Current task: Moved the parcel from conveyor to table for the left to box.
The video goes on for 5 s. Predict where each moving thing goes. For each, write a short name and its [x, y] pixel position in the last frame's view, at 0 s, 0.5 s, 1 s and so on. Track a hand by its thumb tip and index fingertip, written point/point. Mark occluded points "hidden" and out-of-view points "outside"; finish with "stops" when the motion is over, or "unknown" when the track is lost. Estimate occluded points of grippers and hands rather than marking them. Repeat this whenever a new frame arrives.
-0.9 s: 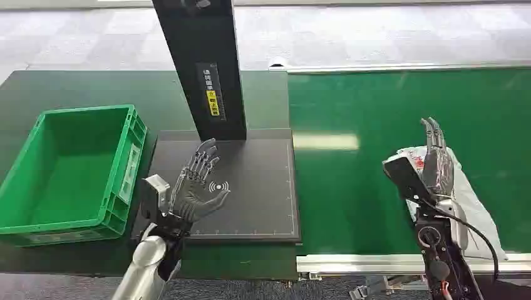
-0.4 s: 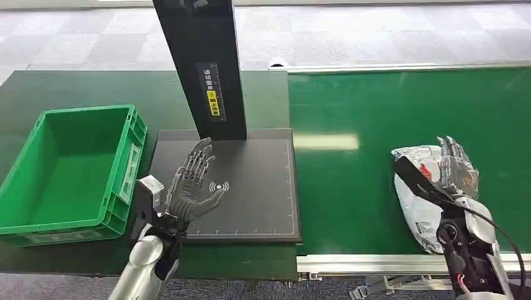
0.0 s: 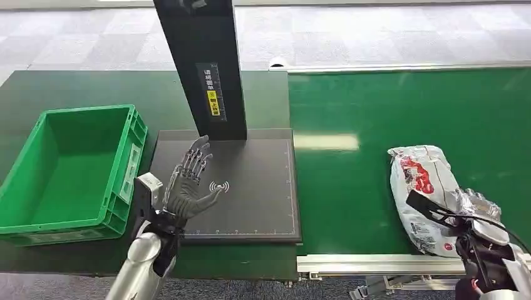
crumpled white parcel bag with red print: [429, 201] [419, 197] [392, 183] [358, 172] [318, 163] [278, 154] [244, 167] [232, 181] [234, 189] stops
left robot hand: [223, 188]/[207, 136] [226, 186]/[209, 135] [218, 184]/[202, 136] [207, 177]/[184, 130] [194, 165]/[158, 119] [182, 153]/[133, 109] [200, 154]/[156, 104] [209, 154]/[167, 102] [214, 155]/[173, 103] [226, 163]/[196, 115] [235, 179]/[243, 148]
right robot hand: [436, 214]/[457, 191] [425, 215]/[439, 201] [399, 197]/[406, 181] [369, 186]/[371, 168] [337, 181]/[335, 162] [305, 177]/[299, 155] [264, 180]/[258, 159] [247, 183]/[235, 155] [263, 167]/[270, 116] [309, 142]/[346, 81] [348, 141]/[385, 98]

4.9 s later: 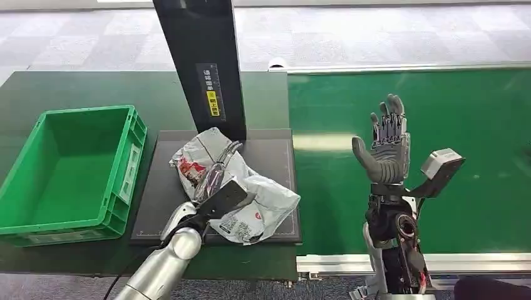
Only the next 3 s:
crumpled white parcel bag with red print: [233, 189] [232, 188] [231, 188] [181, 166] [132, 143] [89, 149] [77, 151]
flat white parcel bag with red print: hidden [529, 150] [527, 153] [524, 156] [522, 159] [520, 162] [517, 165]
left robot hand: [235, 177]/[241, 143] [238, 191]/[253, 169] [233, 195]/[248, 176] [192, 167]/[190, 148] [150, 138]/[133, 120] [100, 146]/[78, 126] [82, 144]/[51, 120]
right robot hand: [355, 138]/[392, 95] [321, 153]/[358, 110] [304, 171]/[327, 126] [313, 171]/[337, 123] [323, 171]/[347, 120] [318, 173]/[342, 122] [319, 173]/[344, 121]

